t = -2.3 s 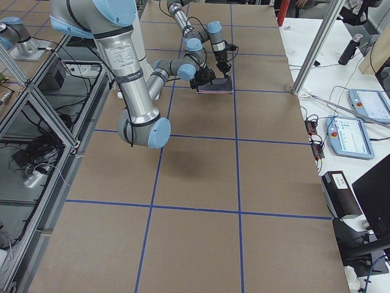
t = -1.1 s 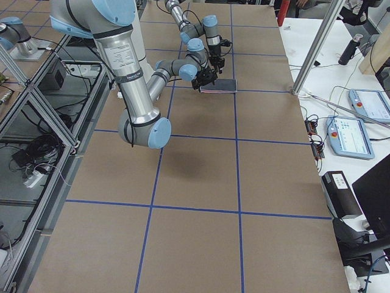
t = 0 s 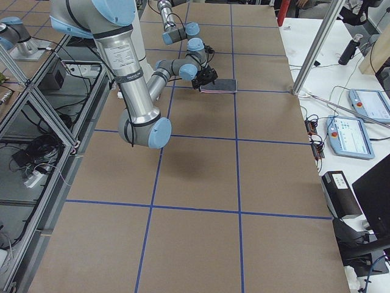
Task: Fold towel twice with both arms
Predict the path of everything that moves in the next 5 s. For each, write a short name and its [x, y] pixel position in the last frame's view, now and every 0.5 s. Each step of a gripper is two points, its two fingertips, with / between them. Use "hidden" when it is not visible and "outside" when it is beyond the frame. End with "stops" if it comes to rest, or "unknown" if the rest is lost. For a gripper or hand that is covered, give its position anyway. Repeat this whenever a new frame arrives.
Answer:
grey and pink towel: [218, 85] [218, 85] [219, 85] [219, 85] [214, 85] [208, 85] [202, 85] [200, 85] stops
robot's left gripper: [200, 78]/[203, 79] [200, 78]/[203, 80] [200, 79]/[202, 80] [201, 79]/[201, 79] [201, 79]/[201, 79] [192, 80]/[192, 81] [186, 75]/[186, 75] [185, 73]/[185, 73] stops
robot's right gripper: [213, 84]/[200, 91] [215, 85]/[202, 92] [215, 85]/[203, 92] [215, 85]/[203, 92] [216, 85]/[203, 92] [216, 85]/[203, 92] [217, 85]/[204, 92] [217, 86]/[204, 92] [220, 87]/[207, 94] [223, 88]/[210, 95] [224, 87]/[211, 95]

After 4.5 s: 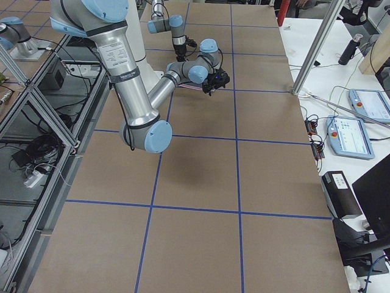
grey and pink towel: [197, 83] [198, 83] [198, 83] [199, 82] [205, 83] [207, 83] [209, 84] [210, 84] stops
robot's left gripper: [184, 72]/[184, 72] [184, 73]/[184, 73] [186, 73]/[186, 73] [197, 74]/[198, 74] [207, 73]/[207, 73] [213, 77]/[213, 77] [219, 79]/[219, 79] [220, 80]/[220, 80] [223, 79]/[223, 79] [220, 75]/[228, 77] [220, 74]/[229, 76]

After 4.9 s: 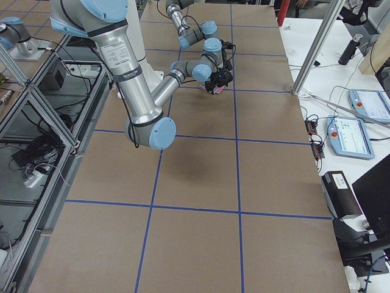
robot's left gripper: [221, 74]/[230, 76] [217, 77]/[225, 79] [214, 79]/[223, 82] [215, 75]/[224, 78] [214, 64]/[222, 67] [213, 58]/[221, 60] [213, 54]/[221, 57] stops
robot's right gripper: [226, 86]/[213, 93] [228, 86]/[215, 93] [229, 86]/[216, 93] [229, 86]/[216, 93] [227, 81]/[214, 89] [227, 75]/[216, 84] [227, 76]/[219, 87] [226, 82]/[221, 92] [225, 85]/[221, 93] [223, 87]/[220, 94] [222, 88]/[220, 94]

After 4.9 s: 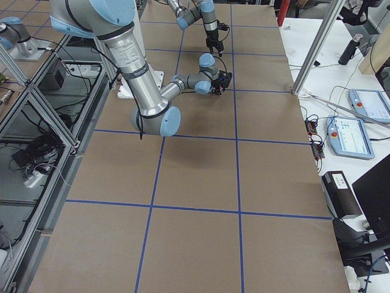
robot's right gripper: [222, 87]/[220, 94] [222, 88]/[219, 93] [221, 88]/[219, 93] [220, 90]/[220, 90] [219, 88]/[219, 88] [216, 87]/[216, 87] [215, 88]/[214, 88] [216, 88]/[215, 88] [217, 84]/[214, 92] [215, 85]/[211, 94] [212, 86]/[209, 93]

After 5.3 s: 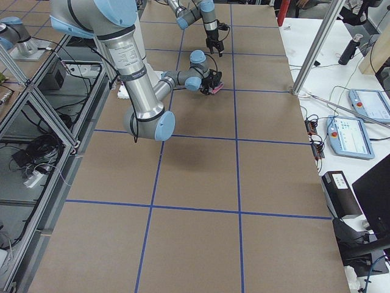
robot's left gripper: [212, 54]/[220, 56] [212, 54]/[220, 56] [212, 54]/[220, 56] [212, 54]/[220, 56] [212, 54]/[220, 56] [212, 54]/[221, 56] [212, 54]/[221, 56] [215, 61]/[224, 63] [218, 68]/[224, 69] [220, 74]/[220, 74] [216, 77]/[216, 77]
robot's right gripper: [211, 87]/[208, 94] [209, 91]/[209, 92] [209, 90]/[209, 90] [212, 88]/[212, 88] [215, 87]/[215, 87] [216, 88]/[216, 88] stops

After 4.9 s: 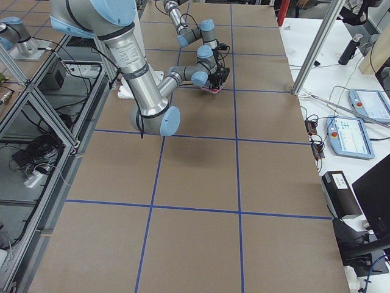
robot's left gripper: [217, 77]/[217, 77] [215, 78]/[216, 78] [214, 76]/[214, 76] [213, 74]/[213, 74] [211, 74]/[211, 74] [212, 77]/[212, 77] [212, 77]/[212, 77] [212, 77]/[212, 77] [212, 77]/[212, 77] [212, 75]/[212, 75] [213, 69]/[213, 69]
robot's right gripper: [218, 88]/[218, 88] [218, 88]/[218, 88] [218, 89]/[218, 89] [218, 89]/[218, 89] [218, 89]/[218, 89] [218, 88]/[218, 88] [218, 89]/[218, 89] [217, 90]/[217, 90] [217, 90]/[216, 92] [222, 85]/[217, 94] [230, 84]/[223, 96]

